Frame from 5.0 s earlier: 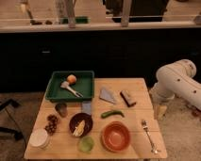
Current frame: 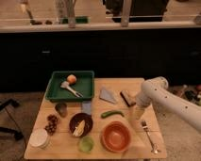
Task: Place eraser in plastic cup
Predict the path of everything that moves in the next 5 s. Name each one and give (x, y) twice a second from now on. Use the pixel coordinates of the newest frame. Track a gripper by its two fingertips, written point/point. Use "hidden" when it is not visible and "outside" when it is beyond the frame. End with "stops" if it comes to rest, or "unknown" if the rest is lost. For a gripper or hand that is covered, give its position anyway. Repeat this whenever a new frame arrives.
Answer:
robot's right gripper: (136, 117)/(133, 99) (135, 117)/(133, 99) (134, 117)/(133, 99) (130, 116)/(130, 98) (123, 112)/(128, 97) (122, 108)/(130, 95) (121, 105)/(132, 95) (121, 103)/(133, 94) (122, 102)/(133, 95) (127, 101)/(131, 99) (129, 100)/(130, 100)

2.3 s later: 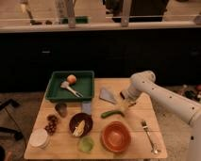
whiteboard eraser: (128, 98) (128, 98) (128, 98) (128, 98) (128, 98) (128, 98) (126, 98) (122, 98) (119, 98) (116, 97) (112, 97)
robot's right gripper: (122, 110)/(129, 96) (120, 106)/(131, 95) (121, 103)/(133, 94) (122, 103)/(134, 95) (125, 103)/(132, 98) (129, 100)/(130, 99) (129, 100)/(130, 100) (129, 100)/(130, 99) (130, 100)/(130, 99) (130, 98)/(131, 97) (128, 98)/(129, 97)

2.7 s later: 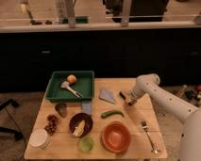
whiteboard eraser: (128, 98) (124, 98) (121, 98) (118, 98) (114, 97) (111, 97) (108, 97) (104, 97) (101, 97) (97, 97) (95, 97)
robot's right gripper: (129, 100)/(130, 100) (130, 100)/(130, 99) (130, 100)/(131, 99) (130, 100)/(130, 99) (129, 99)/(130, 98) (127, 98)/(127, 97) (123, 98)/(124, 97) (117, 99)/(118, 97) (110, 99)/(110, 98) (103, 100)/(104, 98) (99, 99)/(99, 98)

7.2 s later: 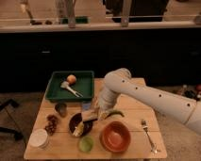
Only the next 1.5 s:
whiteboard eraser: (92, 115) (87, 127) (87, 133) (86, 138)
robot's right gripper: (98, 116)/(97, 114) (95, 124)/(95, 123) (94, 129)/(93, 128) (92, 135)/(91, 133)

